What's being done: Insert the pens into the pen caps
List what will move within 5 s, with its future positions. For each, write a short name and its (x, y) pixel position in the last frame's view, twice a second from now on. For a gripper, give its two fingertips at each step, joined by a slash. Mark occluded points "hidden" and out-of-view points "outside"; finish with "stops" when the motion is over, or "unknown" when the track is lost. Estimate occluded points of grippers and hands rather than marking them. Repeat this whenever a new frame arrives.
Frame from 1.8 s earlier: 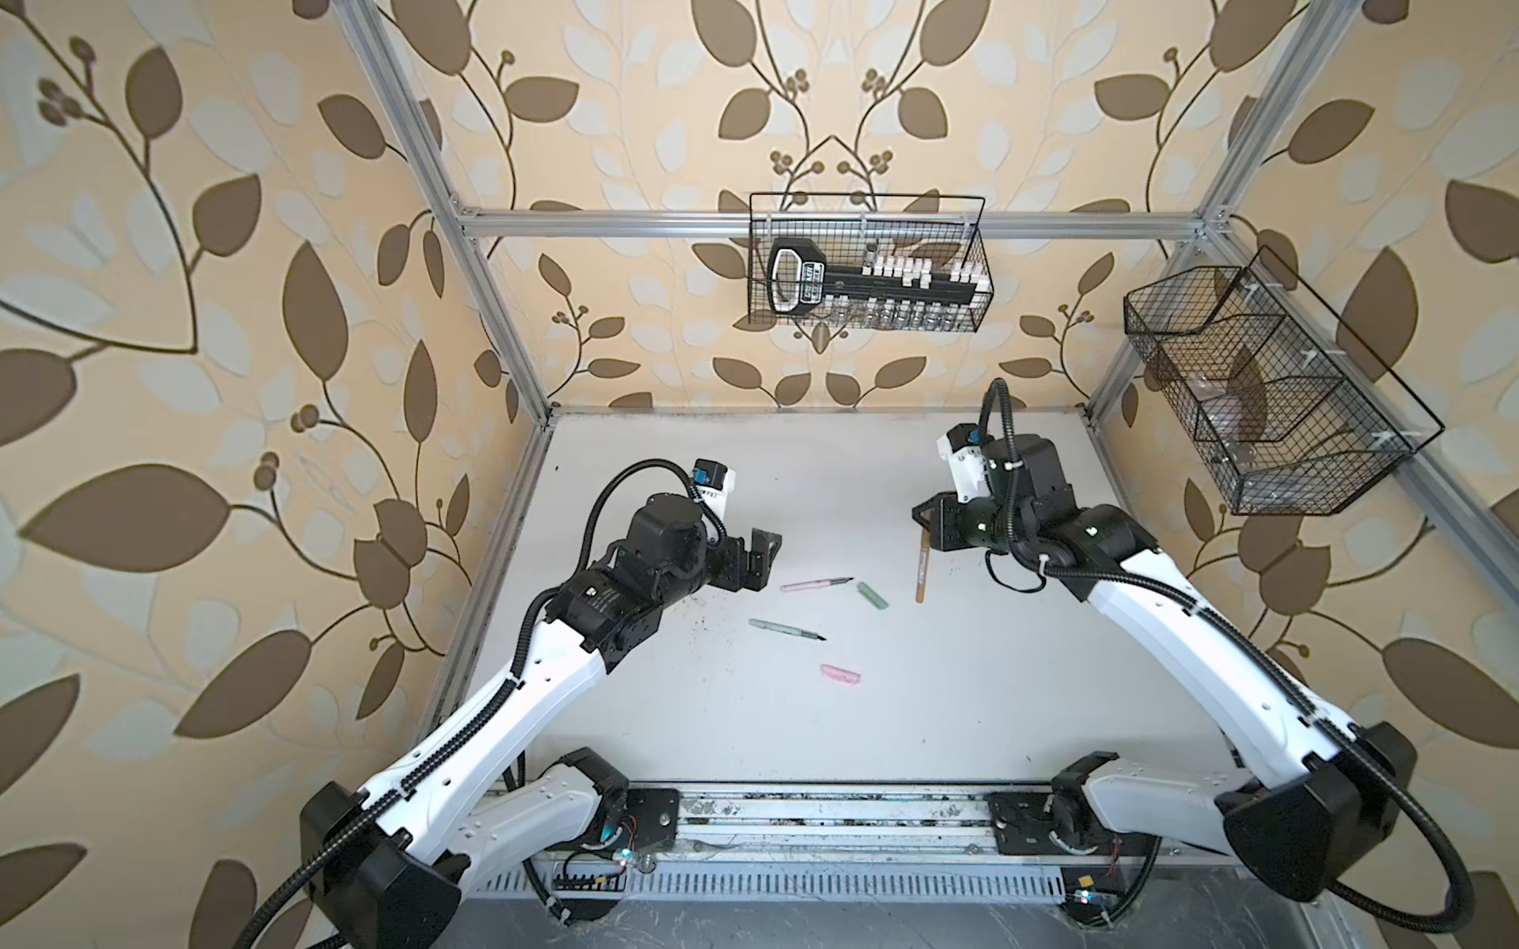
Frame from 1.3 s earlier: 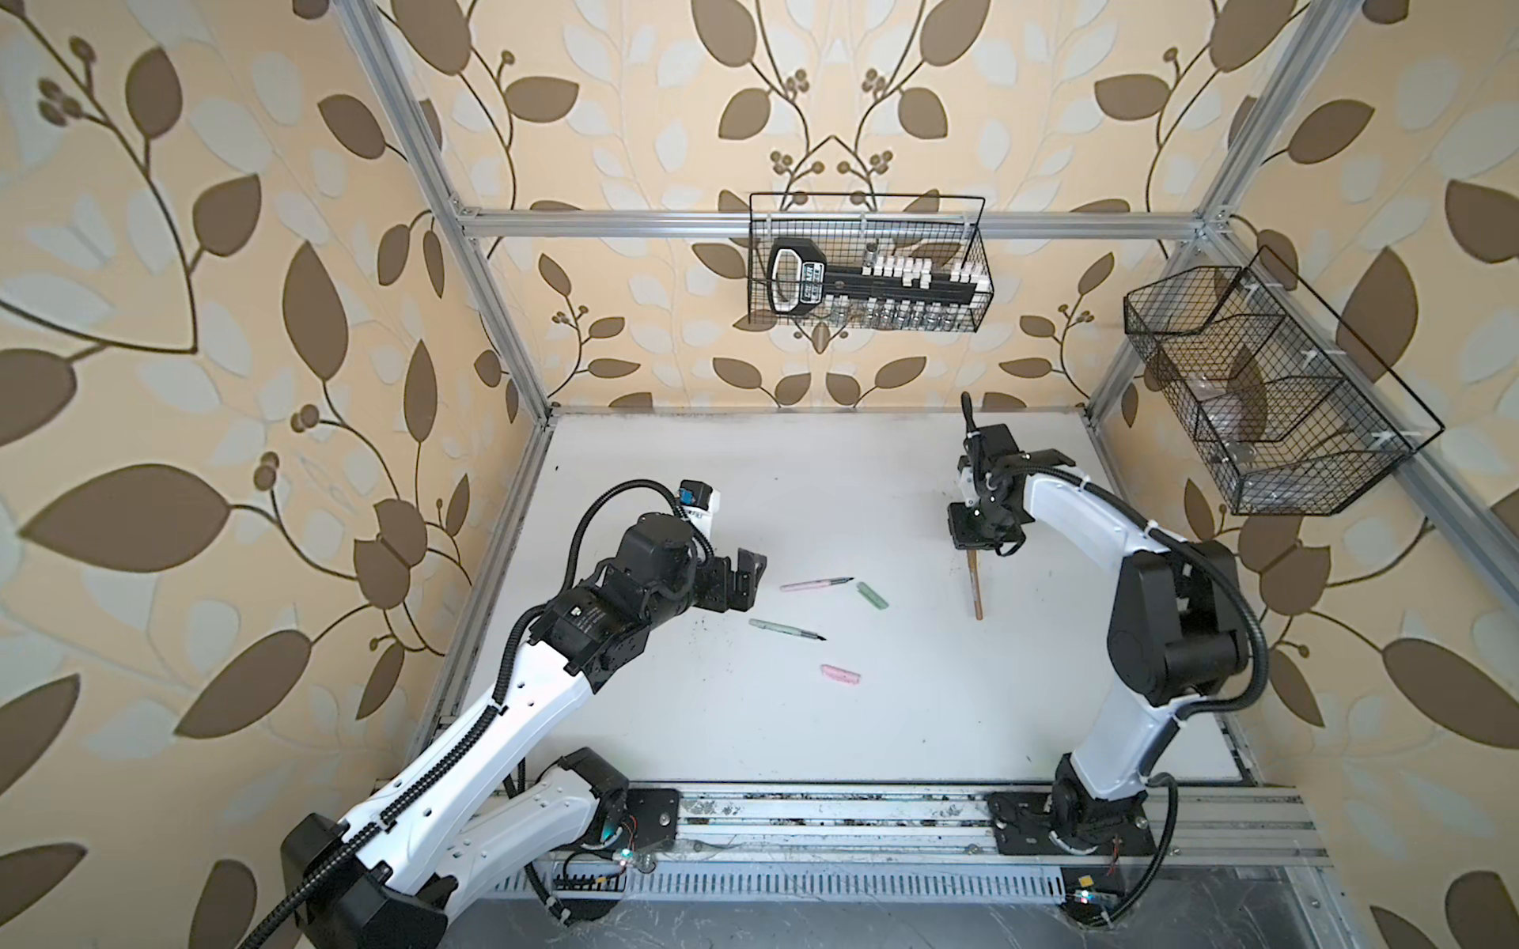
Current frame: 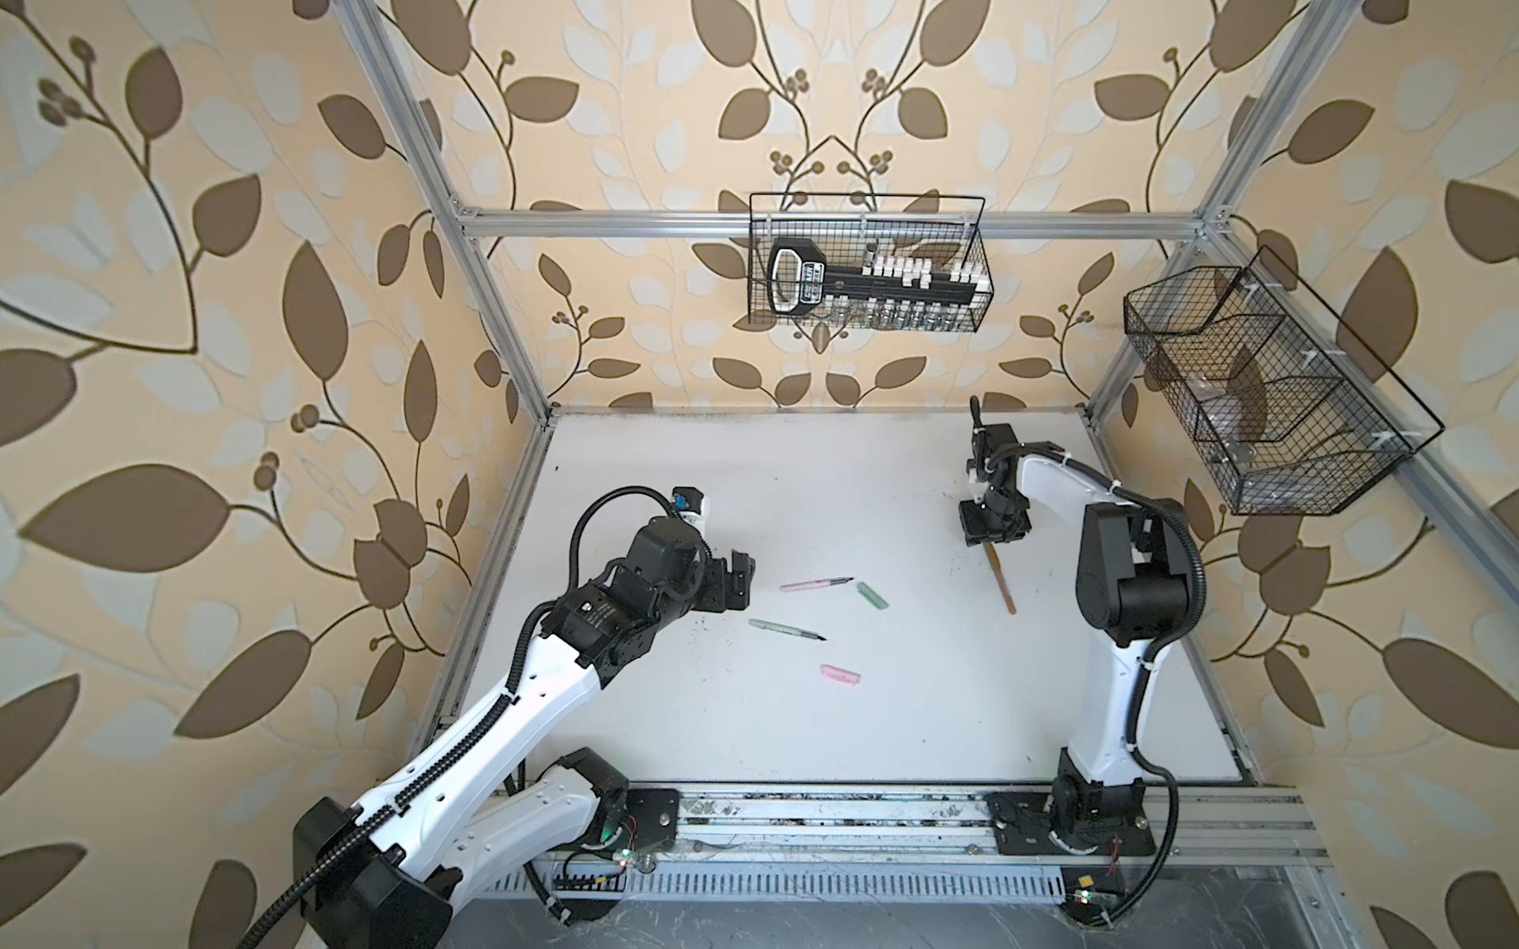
robot's left gripper: (690, 561)/(752, 566) (673, 556)/(738, 559) (656, 558)/(722, 560) (676, 574)/(739, 581) (675, 566)/(738, 570) stops
robot's right gripper: (970, 541)/(995, 539) (904, 547)/(935, 537) (840, 674)/(856, 655) (820, 608)/(843, 590) (824, 580)/(839, 555) (824, 596)/(834, 572) (818, 588)/(833, 564) (790, 596)/(824, 587) (811, 586)/(845, 589) (808, 578)/(843, 584) (814, 555)/(851, 558)

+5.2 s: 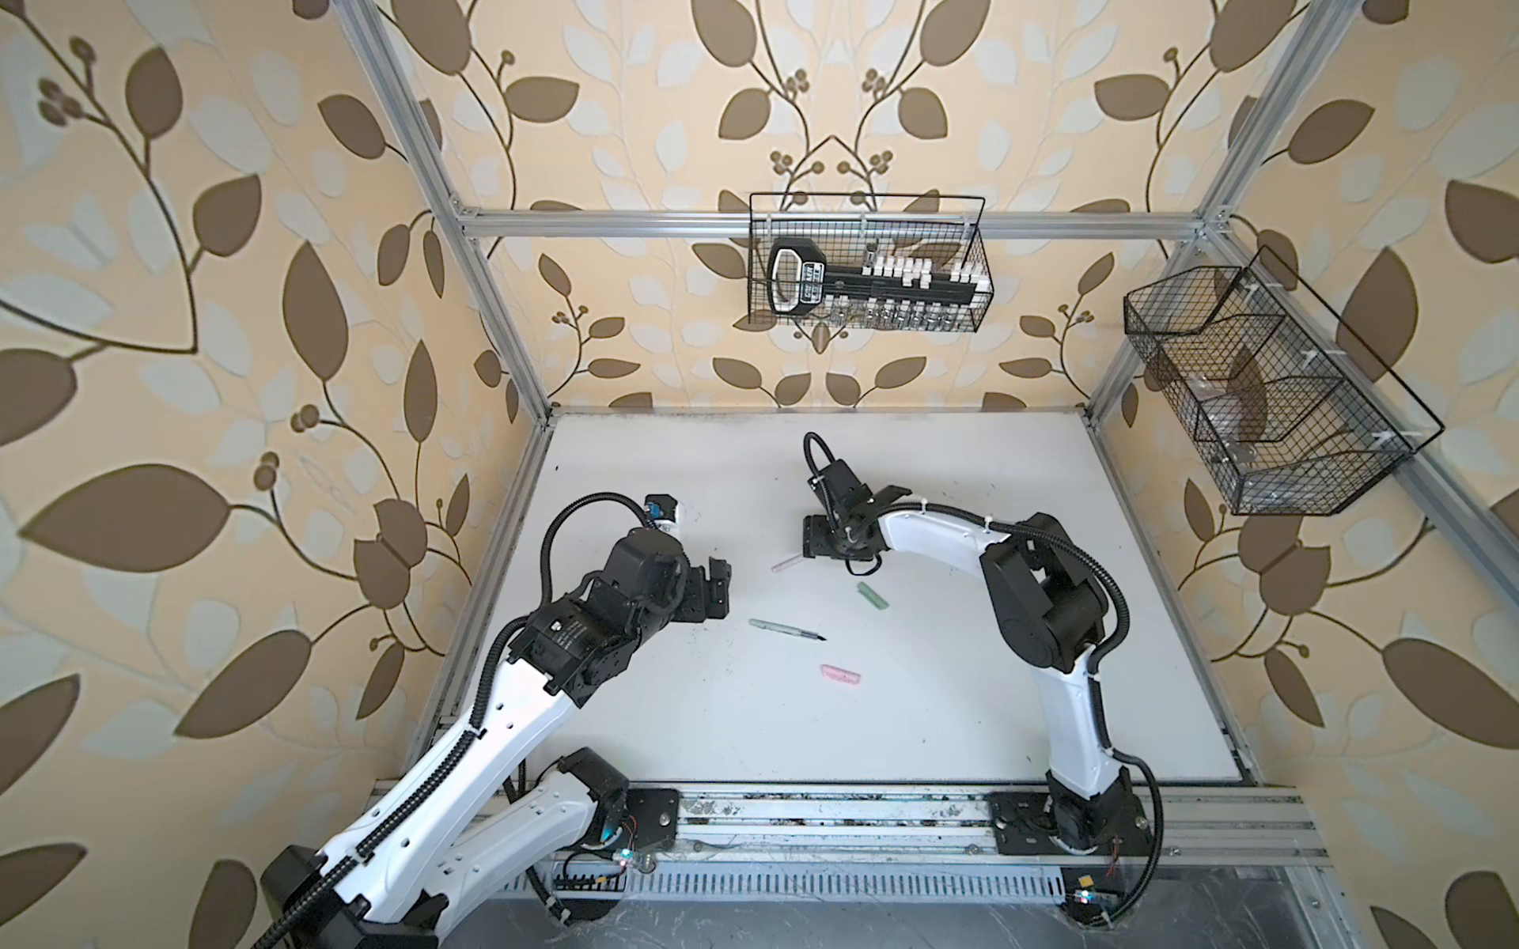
pink pen: (802, 553) hidden (816, 579) (825, 593) (831, 603) (831, 603) (832, 601) (836, 596) (840, 591) (843, 584) (841, 576)
robot's left gripper: (663, 570)/(728, 572) (660, 569)/(725, 571) (660, 572)/(725, 574) (663, 578)/(727, 581) (666, 580)/(730, 582) (670, 582)/(733, 584) (669, 584)/(732, 585) (669, 585)/(732, 587) (672, 587)/(734, 589) (689, 590)/(749, 593) (726, 605)/(778, 610)
robot's right gripper: (807, 543)/(845, 546) (782, 537)/(819, 533) (805, 553)/(841, 546) (811, 570)/(848, 568) (820, 566)/(861, 566) (818, 608)/(858, 612) (809, 589)/(847, 592) (814, 576)/(837, 575) (832, 573)/(844, 572) (838, 573)/(842, 573) (836, 554)/(839, 554)

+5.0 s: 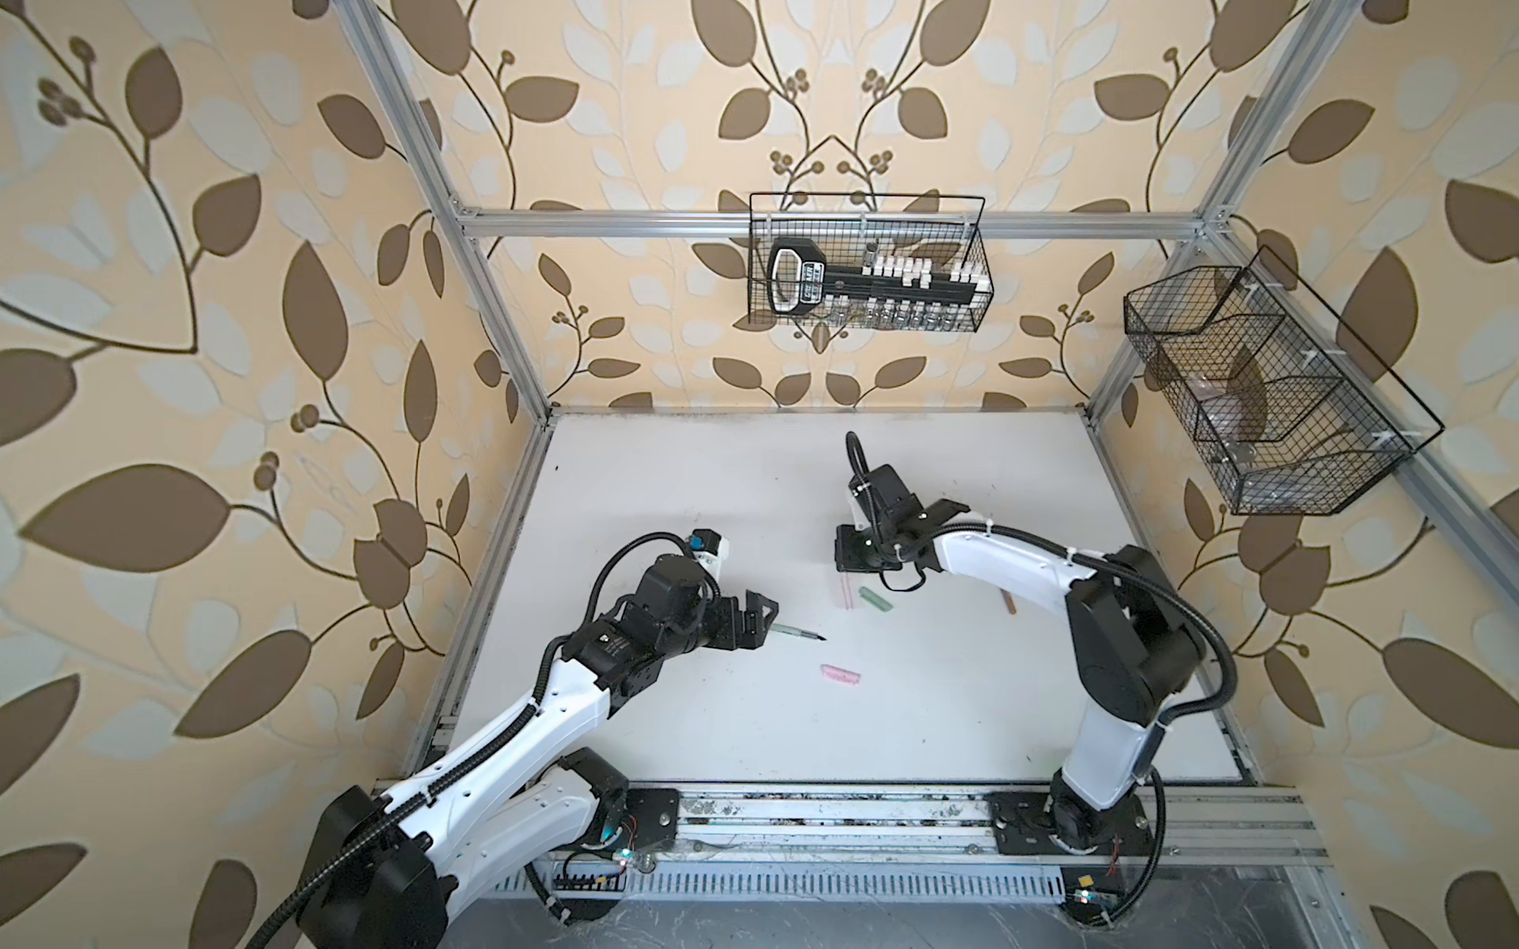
pink pen: (843, 577) (814, 568) (801, 563) (802, 569) (799, 568) (793, 564) (777, 555) (761, 550) stops
robot's left gripper: (723, 604)/(775, 609) (773, 591)/(814, 598) (789, 590)/(814, 594) (792, 593)/(807, 595) (796, 589)/(808, 591) (801, 590)/(806, 591) (778, 579)/(783, 581) (762, 574)/(767, 577) stops
robot's right gripper: (838, 557)/(841, 557) (810, 556)/(812, 557) (799, 549)/(801, 549) (801, 557)/(803, 557) (798, 553)/(799, 553) (796, 556)/(812, 556) (856, 569)/(885, 563) (830, 688)/(859, 668) (825, 682)/(850, 659) stops

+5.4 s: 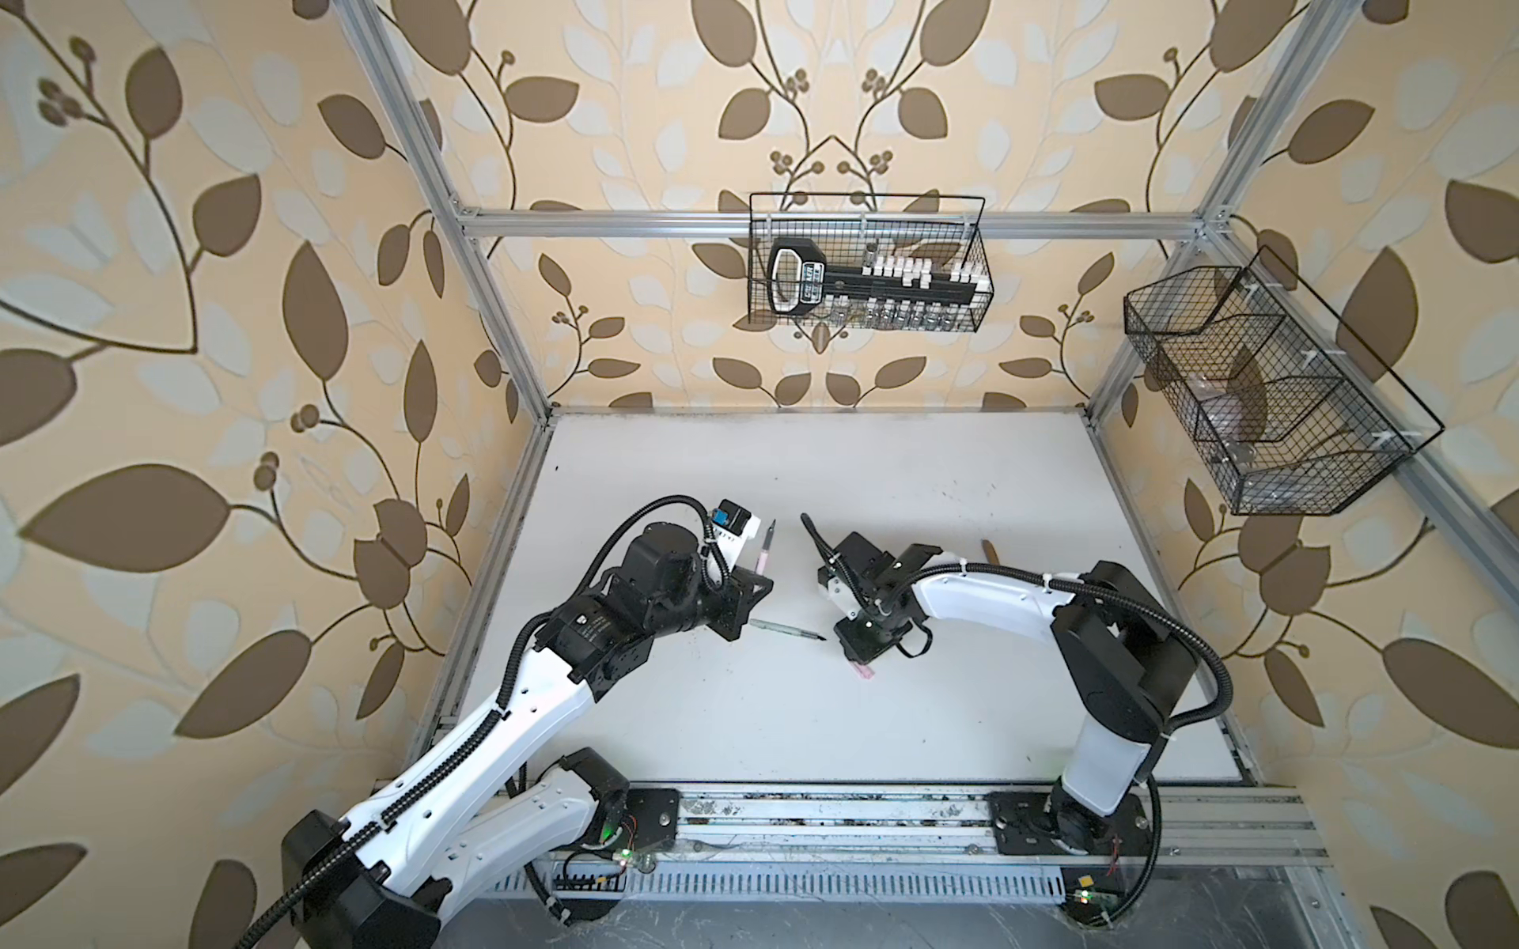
pink pen: (762, 558) (766, 559) (768, 560) (769, 560) (774, 562) (793, 571) (820, 586) (844, 601) stops
pink pen cap: (859, 664) (859, 664) (859, 664) (859, 664) (861, 657) (880, 590) (900, 517) (901, 512) (897, 521) (895, 530) (894, 537)
robot's left gripper: (764, 582)/(770, 585) (767, 584)/(772, 587) (769, 586)/(774, 589) (769, 586)/(774, 589) (772, 585)/(777, 589) (785, 587)/(789, 590) (823, 607)/(827, 612) (843, 619)/(847, 625) stops
robot's right gripper: (848, 656)/(861, 648) (856, 654)/(871, 647) (849, 665)/(863, 656) (852, 664)/(862, 657) (853, 663)/(859, 659) (866, 598)/(870, 597) (901, 506)/(903, 506) (901, 504)/(903, 503) (888, 517)/(889, 516) (894, 526)/(894, 524) (892, 536)/(893, 534)

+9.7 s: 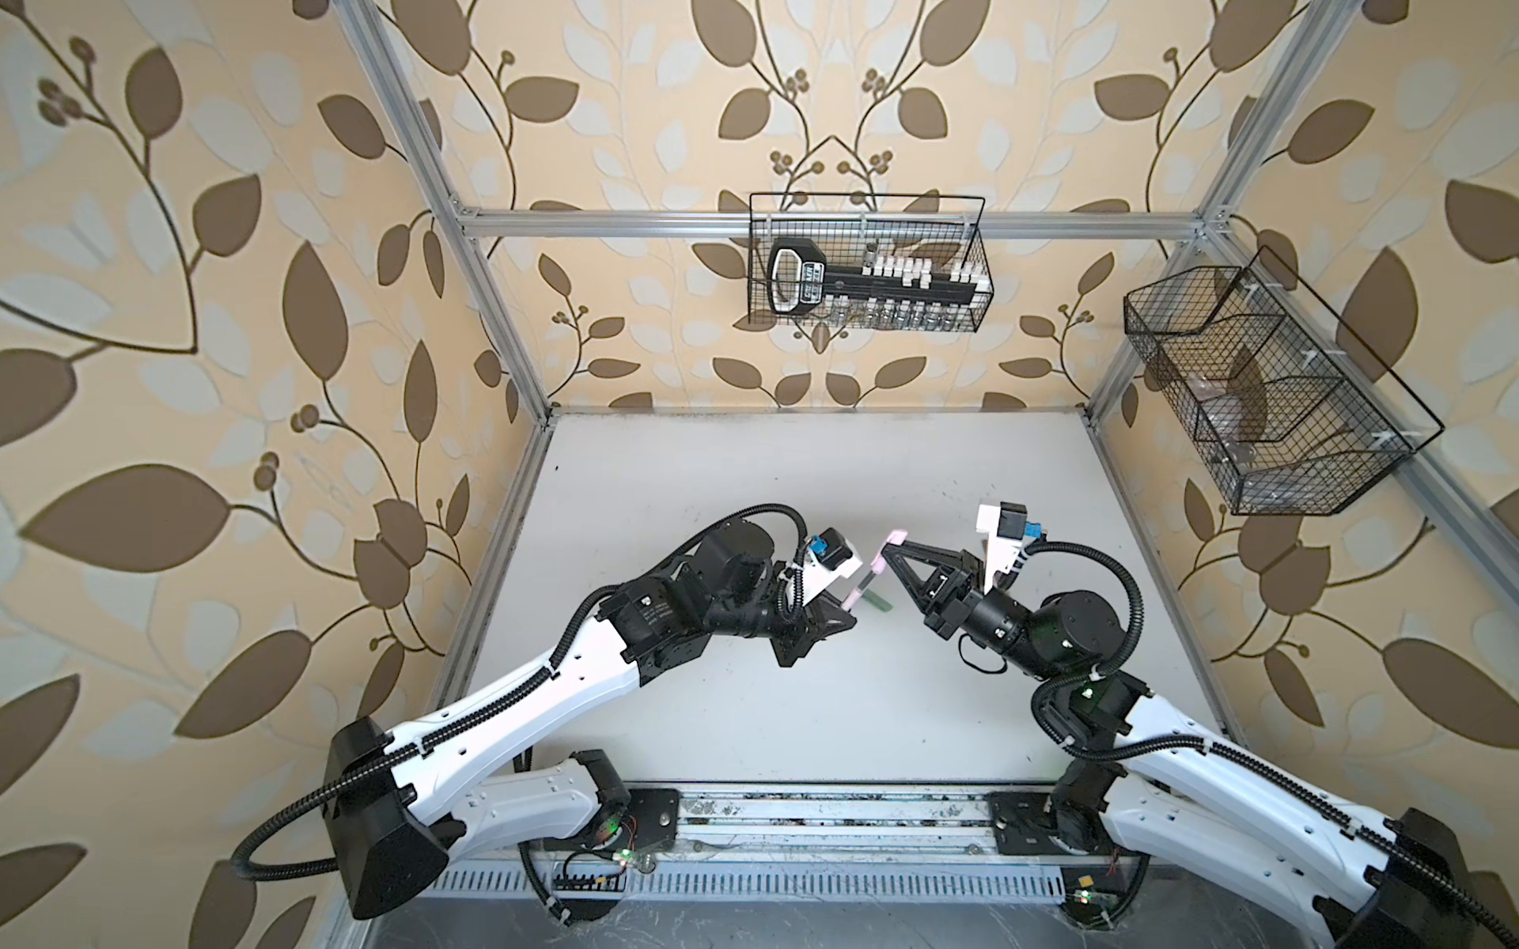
pink pen: (852, 598) (852, 593) (858, 577) (862, 566) (862, 565) (863, 561) (867, 554) (864, 555) (862, 550) stops
pink pen cap: (888, 550) (879, 557) (880, 546) (883, 536) (883, 534) (884, 529) (887, 517) (883, 515) (883, 512) stops
robot's left gripper: (849, 615)/(852, 621) (850, 607)/(853, 614) (857, 589)/(861, 595) (862, 580)/(865, 587) (863, 578)/(867, 585) (862, 580)/(866, 586) (827, 574)/(851, 604) (838, 564)/(856, 585) (847, 573)/(854, 582) stops
robot's right gripper: (886, 548)/(886, 545) (880, 554)/(880, 552) (871, 561)/(878, 552) (870, 575)/(881, 555) (852, 560)/(859, 541) (848, 543)/(849, 541) (863, 521)/(864, 519) (851, 531)/(852, 530) (851, 524)/(851, 523) (847, 526)/(848, 524) (852, 545)/(860, 537)

